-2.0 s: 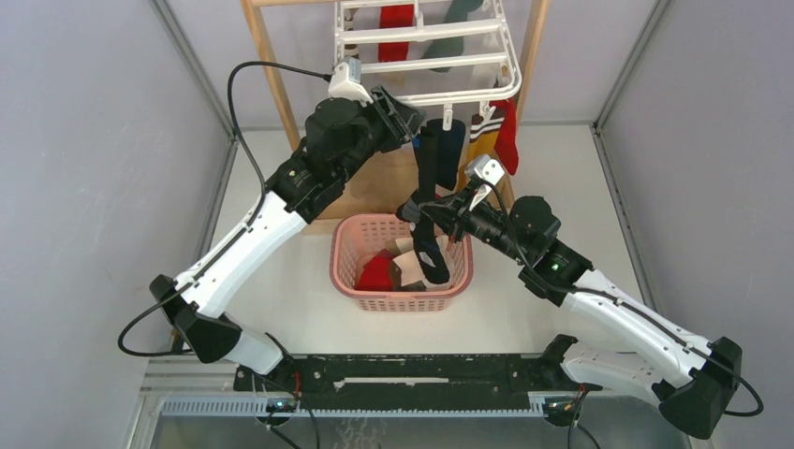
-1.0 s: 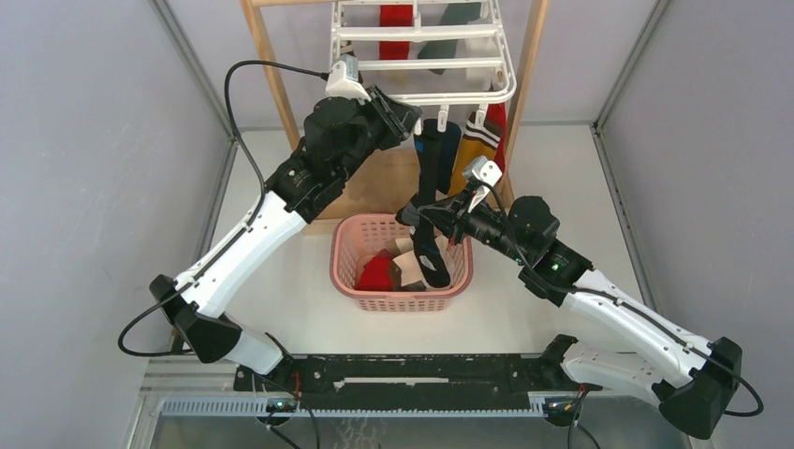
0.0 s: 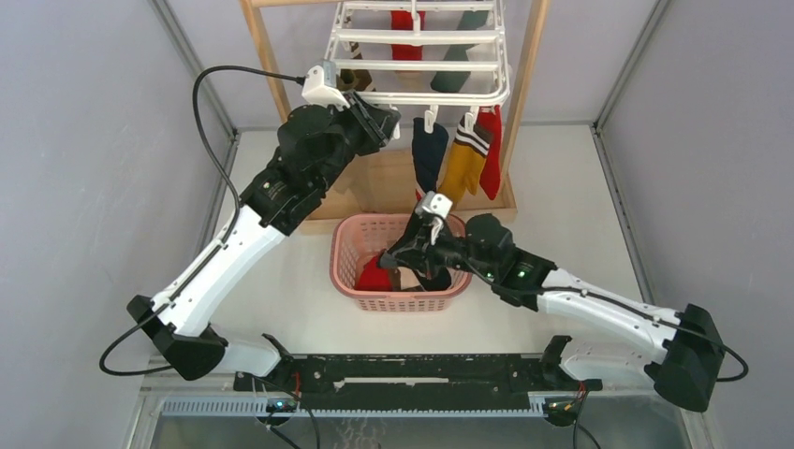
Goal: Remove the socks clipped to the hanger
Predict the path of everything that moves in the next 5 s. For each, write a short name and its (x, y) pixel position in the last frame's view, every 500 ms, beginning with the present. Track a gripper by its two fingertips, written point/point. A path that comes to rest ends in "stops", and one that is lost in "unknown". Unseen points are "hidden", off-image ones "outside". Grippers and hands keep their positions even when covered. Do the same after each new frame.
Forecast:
long black sock: (422, 251) (400, 257) stops
mustard sock with striped cuff: (465, 161) (457, 166) (441, 169) (433, 173) (429, 175) (428, 175) (433, 175) (439, 175) (435, 176) (413, 178) (393, 175)
red sock: (490, 151) (484, 151) (472, 163) (465, 164) (462, 165) (460, 165) (465, 163) (471, 161) (466, 166) (440, 178) (419, 181)
navy sock with red toe: (428, 160) (422, 164) (404, 165) (398, 167) (395, 167) (396, 167) (402, 166) (411, 165) (409, 165) (387, 165) (370, 159)
robot's left gripper: (391, 116)/(396, 114) (377, 118)/(382, 116) (362, 116)/(368, 114) (355, 114)/(360, 112) (350, 115)/(355, 113) (351, 115)/(355, 114) (343, 131)/(360, 125) (334, 146)/(351, 141) (332, 152)/(349, 147) (330, 155)/(347, 151) (332, 168)/(349, 164)
robot's right gripper: (395, 252)/(395, 252) (376, 262)/(380, 256) (387, 260)/(402, 239) (432, 229)/(451, 211) (460, 195)/(481, 184) (452, 172)/(475, 162) (462, 154)/(462, 154) (468, 156)/(468, 156) (455, 167)/(455, 167) (433, 181)/(433, 181) (402, 185)/(402, 185)

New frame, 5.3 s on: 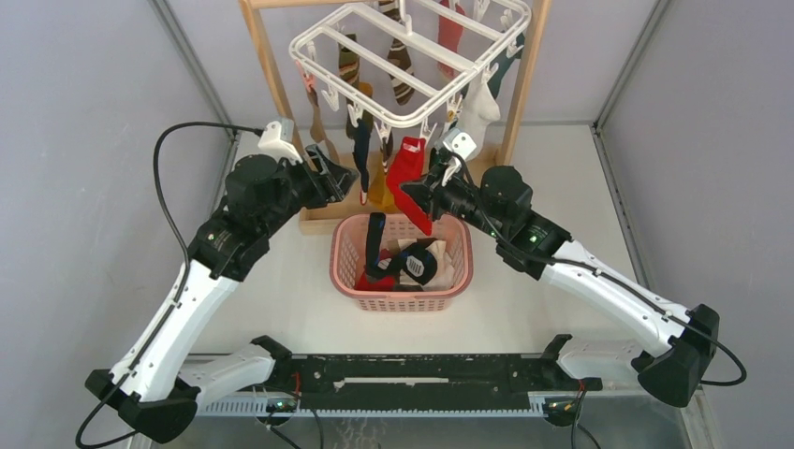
mustard sock with striped cuff: (383, 174) (391, 175) (402, 172) (414, 172) (428, 175) (441, 169) (452, 164) (456, 163) (459, 164) (459, 169) (457, 174)
red sock: (408, 182) (421, 179) (446, 166) (452, 166) (461, 159) (474, 154) (475, 152) (478, 151) stops
navy sock with red toe: (362, 156) (369, 162) (375, 164) (384, 165) (399, 165) (414, 165) (418, 165) (419, 166) (421, 166) stops
robot's left gripper: (336, 177)/(356, 172) (353, 181)/(374, 179) (381, 189)/(407, 189) (385, 182)/(413, 181) (367, 179)/(395, 178) (365, 179)/(393, 177) (364, 184)/(392, 184) (361, 184)/(389, 183) (361, 185)/(389, 185) (358, 188)/(385, 189) (369, 204)/(394, 208)
robot's right gripper: (401, 184)/(401, 184) (418, 175)/(418, 175) (443, 163)/(443, 163) (448, 164)/(459, 159) (460, 197)/(476, 188) (443, 183)/(458, 174) (436, 174)/(448, 166) (443, 170)/(453, 164) (447, 167)/(447, 167) (451, 169)/(451, 169) (457, 169)/(457, 169)

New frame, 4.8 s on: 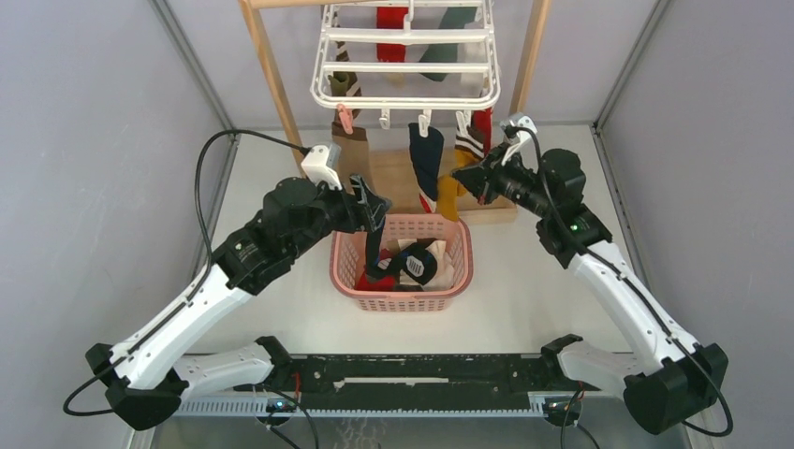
mustard sock with striped cuff: (459, 172) (453, 179) (449, 184) (448, 185) (446, 184) (444, 183) (441, 181) (437, 181) stops
robot's left gripper: (363, 199)/(389, 202) (383, 209)/(407, 215) (399, 203)/(428, 214) (408, 202)/(441, 219) (414, 201)/(449, 219) (427, 207)/(433, 210) (419, 198)/(422, 200) (415, 195)/(418, 196) stops
robot's right gripper: (454, 171)/(454, 171) (454, 172)/(454, 172) (445, 182)/(445, 182) (441, 184)/(441, 184) (439, 187)/(439, 187) (439, 189)/(439, 189) (440, 193)/(441, 192) (456, 187)/(462, 184) (462, 177)/(479, 162) (466, 159)/(484, 143) (462, 141)/(477, 129)

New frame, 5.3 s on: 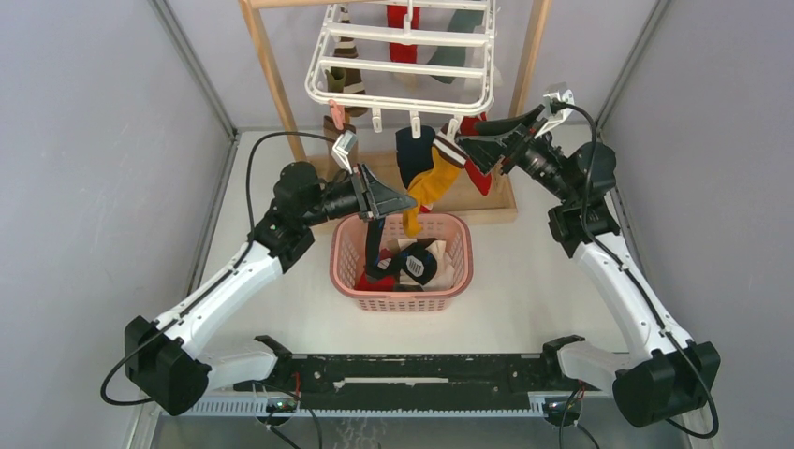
robot's left gripper: (414, 202)/(415, 201) (413, 204)/(414, 203) (412, 206)/(414, 205) (410, 205)/(412, 204) (410, 205)/(411, 204) (410, 205)/(411, 204) (407, 212)/(409, 212) (401, 233)/(421, 237) (397, 216)/(426, 226) (411, 213)/(428, 223) (423, 215)/(423, 215)
robot's right gripper: (458, 137)/(474, 124) (450, 134)/(467, 121) (445, 129)/(461, 116) (440, 128)/(457, 115) (439, 160)/(459, 147) (433, 193)/(452, 182) (431, 200)/(432, 199) (427, 202)/(427, 202) (423, 208)/(423, 208) stops

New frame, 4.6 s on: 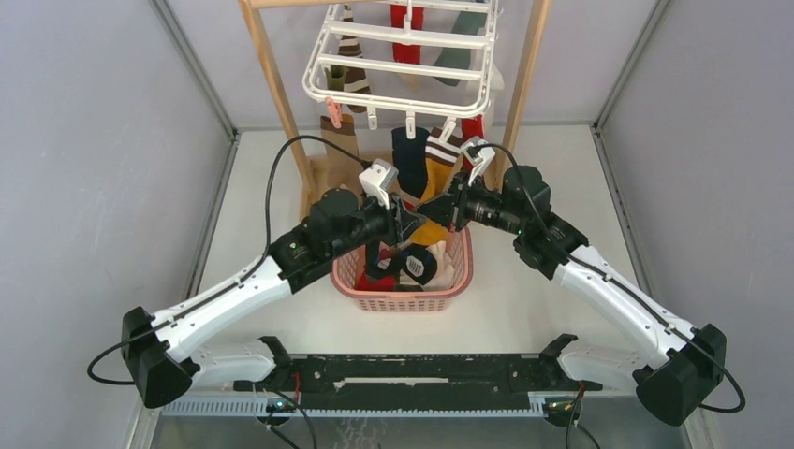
mustard sock with striped cuff: (435, 187) (428, 179) (428, 178) (429, 185) (428, 192) (429, 191) (428, 191) (426, 195) (420, 231) (412, 244) (405, 253)
robot's left gripper: (417, 215)/(423, 218) (421, 208)/(421, 208) (419, 196)/(419, 196) (422, 205)/(423, 206) (422, 209)/(422, 210) (422, 210)/(422, 210) (422, 210)/(422, 210) (421, 209)/(422, 210) (419, 211)/(420, 211) (412, 230)/(413, 230) (401, 239)/(405, 240)
robot's right gripper: (416, 209)/(416, 209) (418, 206)/(425, 202) (446, 189)/(463, 178) (444, 160)/(471, 145) (437, 144)/(460, 133) (435, 127)/(458, 116) (434, 124)/(452, 116) (438, 118)/(442, 116) (438, 118)/(440, 117) (430, 127)/(447, 119) (441, 157)/(463, 147)

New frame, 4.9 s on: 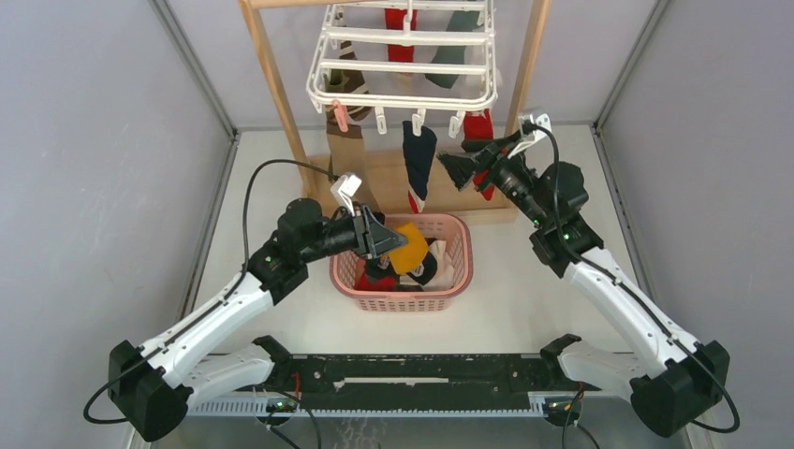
mustard sock with striped cuff: (406, 252) (400, 268) stops
red sock: (480, 153) (488, 145) (481, 148) (484, 147) (483, 147) (485, 148) (478, 150) (469, 154) (455, 163) (437, 172) (416, 180)
navy sock with red toe: (418, 164) (429, 164) (423, 165) (426, 165) (424, 165) (425, 165) (424, 165) (418, 165) (405, 166) (388, 164) (368, 160)
robot's left gripper: (402, 238)/(406, 239) (390, 244)/(405, 247) (365, 242)/(382, 245) (362, 260)/(381, 263) (367, 261)/(388, 266) (371, 232)/(405, 242) (370, 232)/(403, 242) (371, 233)/(404, 242) (380, 225)/(413, 234) (396, 206)/(427, 217) (399, 203)/(427, 216)
robot's right gripper: (439, 153)/(461, 142) (440, 193)/(463, 182) (437, 214)/(461, 204) (457, 209)/(482, 199) (498, 184)/(524, 182) (489, 157)/(510, 152) (481, 150)/(492, 147) (468, 160)/(468, 160) (450, 176)/(450, 176) (431, 185)/(431, 185) (405, 195)/(405, 195)

